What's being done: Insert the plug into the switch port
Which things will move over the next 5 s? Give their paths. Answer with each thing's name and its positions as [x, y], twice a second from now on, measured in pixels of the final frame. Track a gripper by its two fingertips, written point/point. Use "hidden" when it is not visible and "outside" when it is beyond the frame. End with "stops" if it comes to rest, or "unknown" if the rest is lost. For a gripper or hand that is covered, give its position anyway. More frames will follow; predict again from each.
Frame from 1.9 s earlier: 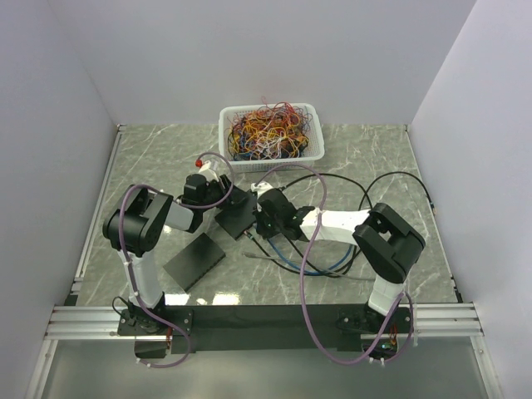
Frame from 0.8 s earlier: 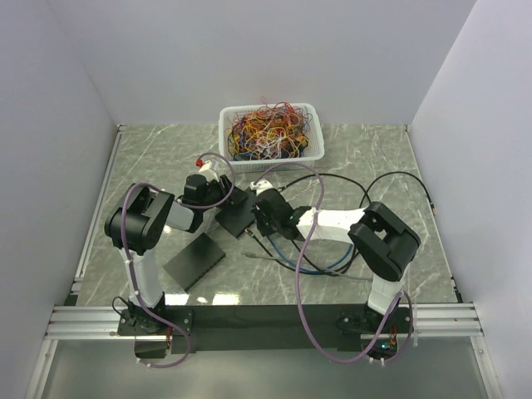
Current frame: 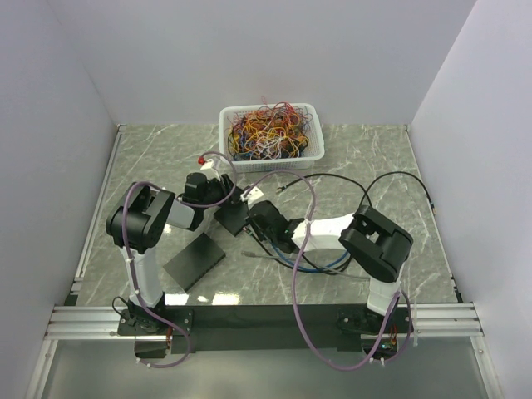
robot's left gripper: [240, 194]/[247, 193] [241, 194]/[248, 194] [243, 194]/[251, 194] [256, 199]/[262, 200] [257, 203]/[264, 202] [250, 198]/[258, 196] [221, 186]/[230, 183] [210, 200]/[220, 197] [209, 203]/[219, 199] stops
robot's right gripper: [257, 225]/[257, 225] [257, 224]/[257, 224] [258, 222]/[258, 222] [255, 218]/[255, 218] [255, 219]/[261, 216] [247, 208]/[262, 202] [241, 248]/[252, 239] [242, 257]/[249, 249] [247, 253]/[254, 245] [247, 252]/[248, 251] [249, 248]/[250, 248]

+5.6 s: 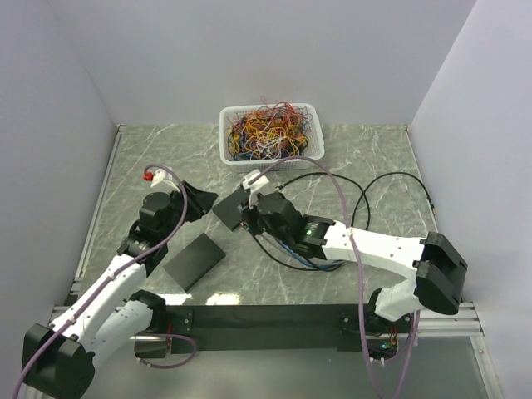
grey ethernet cable: [298, 259] [298, 258] [298, 258] [298, 258] [298, 258] [298, 258] [290, 262] [287, 265] stops
robot's left gripper: [209, 197]/[216, 194] [232, 205]/[238, 202] [233, 205]/[240, 203] [237, 203]/[243, 200] [240, 202]/[246, 200] [245, 201]/[247, 200] [237, 203]/[240, 203] [233, 213]/[234, 215] stops
robot's right gripper: [243, 214]/[244, 214] [243, 210]/[244, 209] [244, 209]/[245, 208] [243, 211]/[244, 211] [246, 211]/[247, 210] [244, 214]/[245, 213] [252, 199]/[267, 190] [242, 224]/[244, 217] [241, 229]/[241, 223] [236, 232]/[236, 227] [236, 231]/[236, 231]

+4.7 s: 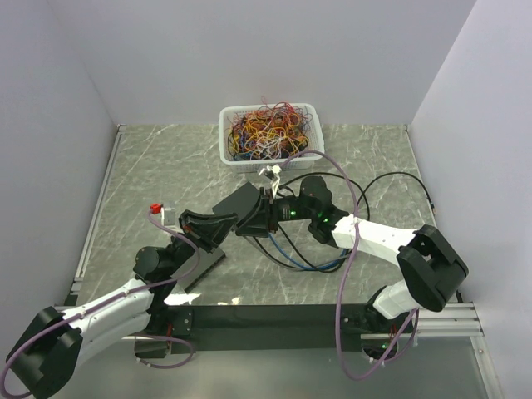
dark grey network switch: [194, 261] [194, 261] [194, 261] [194, 261] [194, 261] [194, 261] [194, 261] [194, 260] [201, 232] [201, 227] [203, 226]
grey ethernet cable: [287, 267] [287, 268] [287, 267] [287, 265] [287, 265] [281, 272] [264, 296] [260, 302] [276, 297] [291, 297] [294, 285]
robot's left gripper: [236, 214]/[237, 216] [236, 214]/[237, 215] [203, 198]/[217, 192] [183, 250]/[204, 231] [194, 271]/[208, 249] [173, 259]/[191, 235] [149, 242]/[165, 218] [145, 245]/[161, 223] [149, 244]/[166, 222] [163, 239]/[183, 219] [162, 219]/[182, 199]
robot's right gripper: [235, 233]/[236, 228] [236, 231]/[236, 231] [238, 228]/[238, 228] [238, 222]/[238, 222] [238, 224]/[239, 223] [225, 238]/[225, 238] [172, 281]/[173, 281] [171, 289]/[171, 289] [203, 266]/[204, 266] [221, 260]/[222, 260] [245, 244]/[246, 243]

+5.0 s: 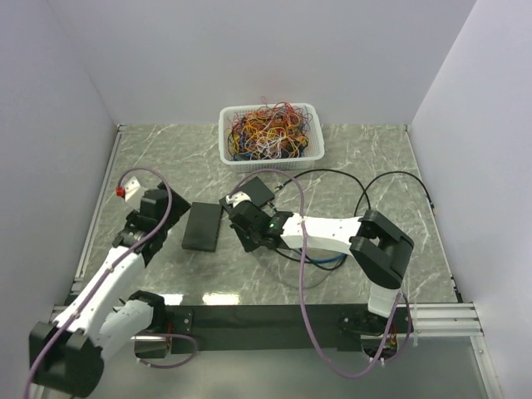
dark grey network switch: [203, 226] [203, 226] [203, 229] [204, 237] [204, 237] [204, 237] [204, 238] [204, 238] [207, 236] stops
grey ethernet cable: [295, 286] [287, 274] [287, 277] stops
robot's left gripper: [162, 220]/[183, 200] [181, 214]/[201, 200] [196, 210]/[216, 200] [203, 215]/[223, 207] stops
robot's right gripper: [245, 244]/[245, 243] [235, 237]/[235, 237] [226, 247]/[227, 247] [224, 257]/[224, 257] [228, 254]/[228, 254] [226, 254]/[227, 253] [224, 258]/[224, 258] [223, 259]/[224, 259] [228, 256]/[228, 256] [233, 252]/[234, 251] [231, 252]/[232, 252]

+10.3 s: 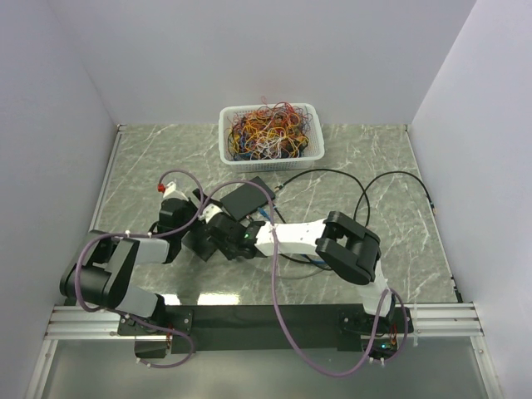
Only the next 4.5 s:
grey ethernet cable: [287, 278] [287, 277] [288, 270] stops
robot's left gripper: [205, 215]/[222, 205] [206, 215]/[223, 205] [222, 222]/[235, 211] [227, 223]/[238, 211] [226, 231]/[242, 219] [215, 220]/[235, 210] [194, 221]/[216, 209] [179, 222]/[202, 209] [158, 215]/[185, 202] [148, 216]/[175, 202]
robot's right gripper: [227, 248]/[227, 247] [227, 247]/[228, 247] [228, 239]/[229, 239] [229, 236]/[239, 228] [231, 231]/[245, 221] [230, 225]/[246, 215] [262, 223]/[279, 215] [301, 236]/[321, 232] [332, 236]/[351, 231] [345, 235]/[365, 232]

